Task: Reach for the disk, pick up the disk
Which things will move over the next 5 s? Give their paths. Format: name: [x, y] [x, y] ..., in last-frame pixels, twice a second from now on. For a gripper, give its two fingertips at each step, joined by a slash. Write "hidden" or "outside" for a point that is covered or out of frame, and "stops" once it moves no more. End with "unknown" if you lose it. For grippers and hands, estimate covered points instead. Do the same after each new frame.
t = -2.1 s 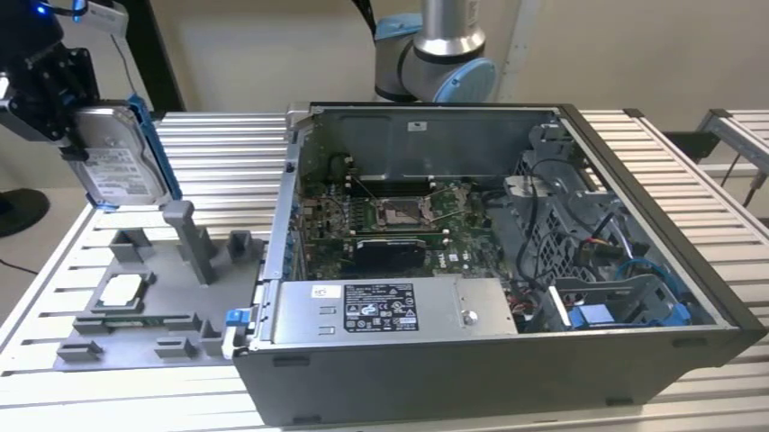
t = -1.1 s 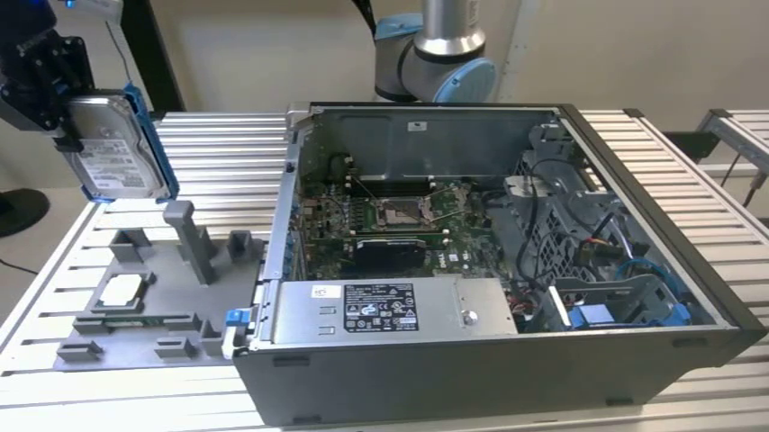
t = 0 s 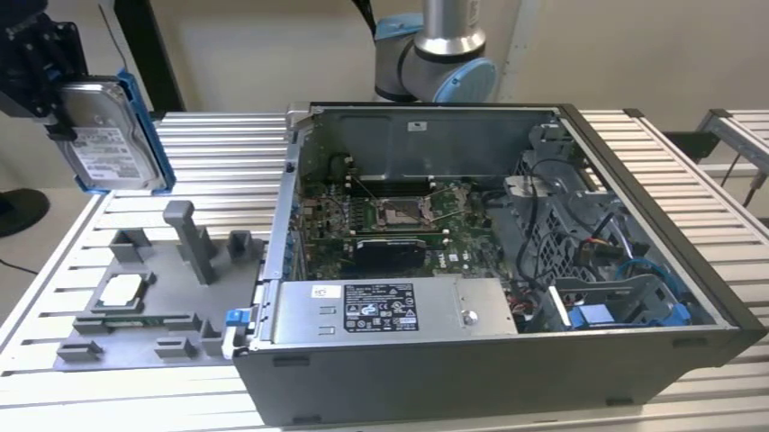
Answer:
hard disk in blue caddy: [109, 134] [107, 131] [104, 126] [101, 120] [95, 109] [89, 97] [78, 77] [67, 55] [56, 32] [43, 11] [39, 5]
gripper: [77, 134]/[77, 134] [75, 131]/[75, 131] [73, 127]/[73, 127] [68, 119]/[68, 119] [62, 109]/[62, 109] [55, 96]/[55, 96] [44, 76]/[44, 76] [31, 53]/[31, 53] [17, 28]/[17, 28] [2, 2]/[2, 2] outside

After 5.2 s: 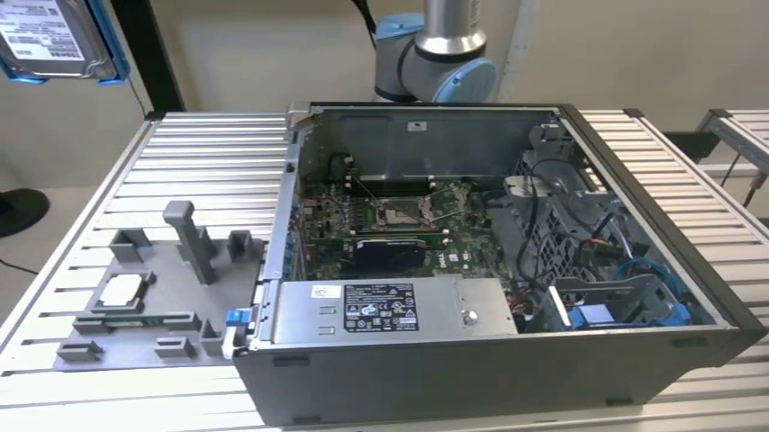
hard disk in blue caddy: [37, 2] [37, 2] [44, 1] [59, 1] [75, 1] [91, 1] [105, 2] [120, 3] [135, 4] [148, 4] [161, 4]

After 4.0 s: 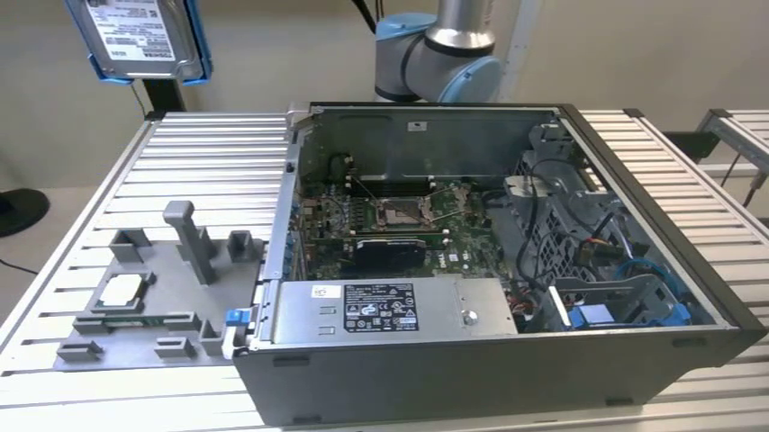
hard disk in blue caddy: [135, 4] [148, 4] [161, 4] [174, 4] [187, 5] [203, 5] [220, 6] [237, 7] [254, 7] [272, 8] [290, 8]

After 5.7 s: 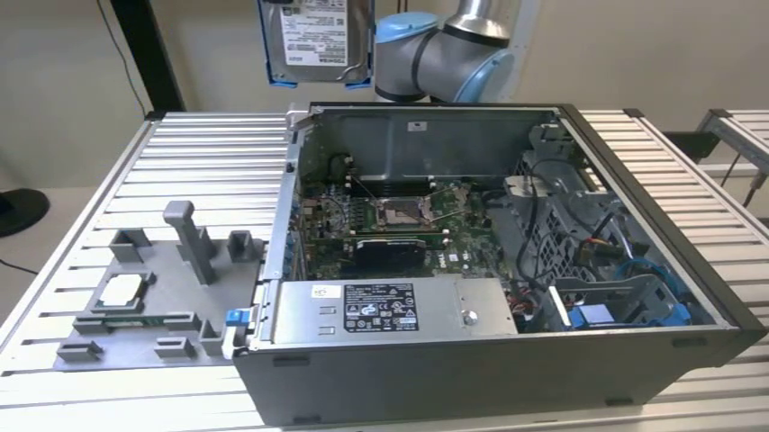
hard disk in blue caddy: [317, 10] [340, 10] [362, 11] [383, 12] [404, 12] [424, 13] [445, 15] [465, 15] [484, 16] [502, 17] [517, 17]
gripper: outside outside [348, 0]/[348, 0] [370, 2]/[370, 2] [392, 3]/[392, 3] [414, 4]/[414, 4] [434, 5]/[434, 5] [453, 6]/[453, 6] [472, 8]/[472, 8] [491, 9]/[491, 9] [508, 10]/[508, 10]

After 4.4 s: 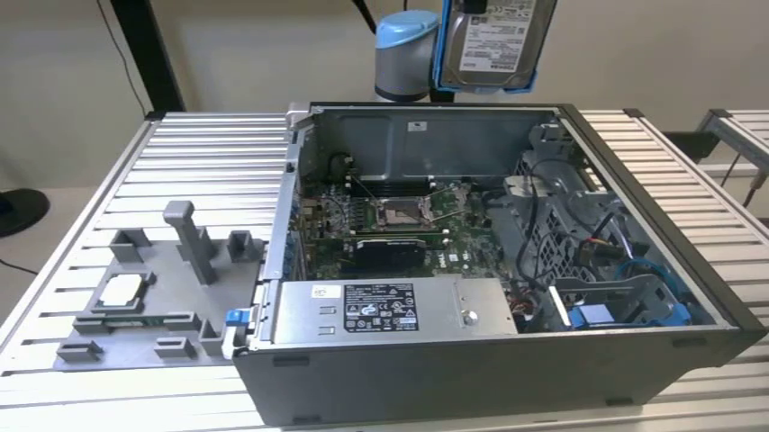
hard disk in blue caddy: [499, 17] [514, 17] [530, 18] [546, 18] [548, 18] [548, 18] [548, 18] [553, 20] [558, 24] [565, 28] [570, 33]
gripper: [487, 9]/[487, 9] [505, 10]/[505, 10] [522, 11]/[522, 11] [535, 11]/[535, 11] [537, 12]/[537, 12] [537, 12]/[537, 12] [537, 12]/[537, 12] [540, 15]/[540, 15] [545, 19]/[545, 19] [550, 24]/[550, 24] [555, 30]/[555, 30]

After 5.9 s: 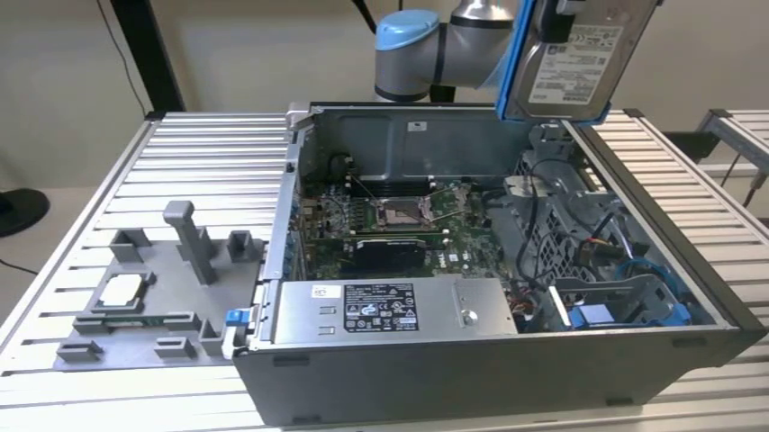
hard disk in blue caddy: [580, 42] [588, 49] [595, 55] [603, 62] [610, 68] [621, 77] [633, 87] [645, 96] [657, 106] [670, 117] [682, 128]
gripper: [565, 39]/[565, 39] [570, 44]/[570, 44] [575, 49]/[575, 49] [581, 57]/[581, 57] [591, 68]/[591, 68] [603, 78]/[603, 78] [615, 89]/[615, 89] [627, 99]/[627, 99] [637, 109]/[637, 109] [646, 121]/[646, 121] [657, 132]/[657, 132]

